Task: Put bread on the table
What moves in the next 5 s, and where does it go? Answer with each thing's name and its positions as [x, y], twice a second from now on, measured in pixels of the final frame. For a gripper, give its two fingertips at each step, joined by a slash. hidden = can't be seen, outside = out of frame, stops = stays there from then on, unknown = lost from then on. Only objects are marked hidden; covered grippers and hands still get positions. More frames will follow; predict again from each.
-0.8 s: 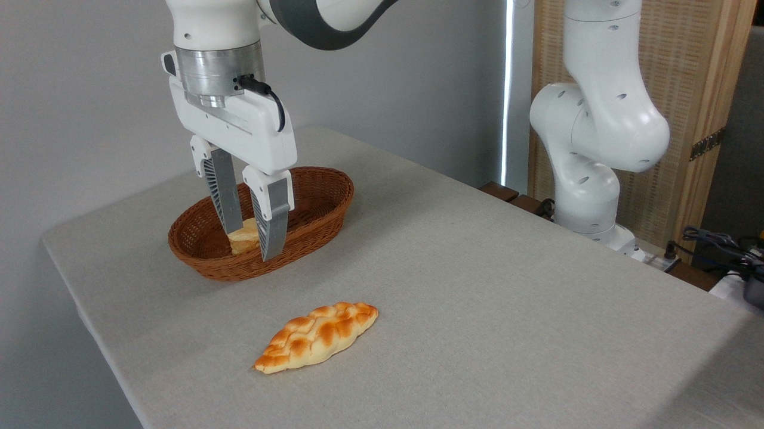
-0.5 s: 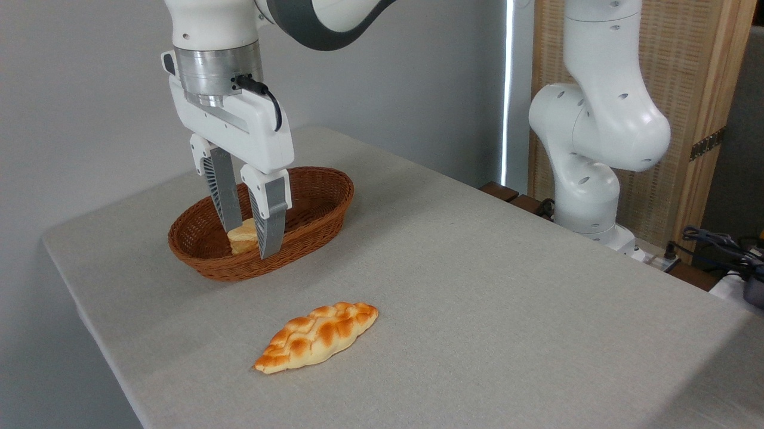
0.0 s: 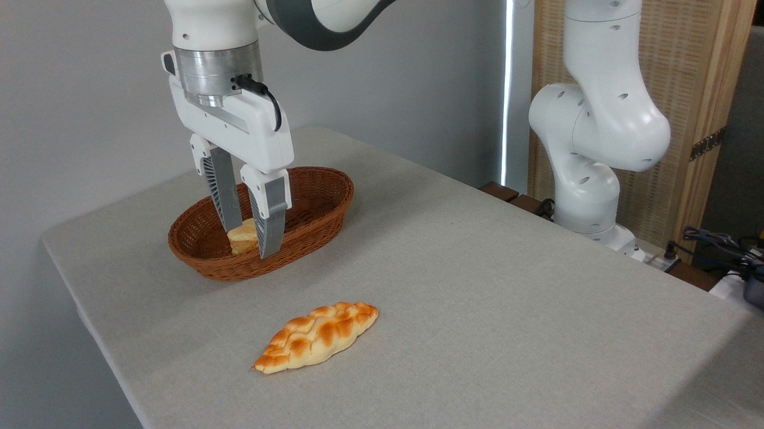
small golden bread roll: [253, 237] [253, 237] [253, 237] [253, 237] [253, 237] [253, 237] [253, 237] [252, 237] [239, 223] [254, 251] [272, 294]
robot gripper: [234, 230]/[269, 256] [238, 226]/[271, 251] [243, 215]/[269, 240] [242, 214]/[259, 239] [243, 218]/[257, 242] [244, 223]/[257, 246] [245, 225]/[256, 246] [246, 227]/[254, 246] [230, 210]/[243, 228] [241, 235]/[262, 256] [254, 266]/[282, 287]

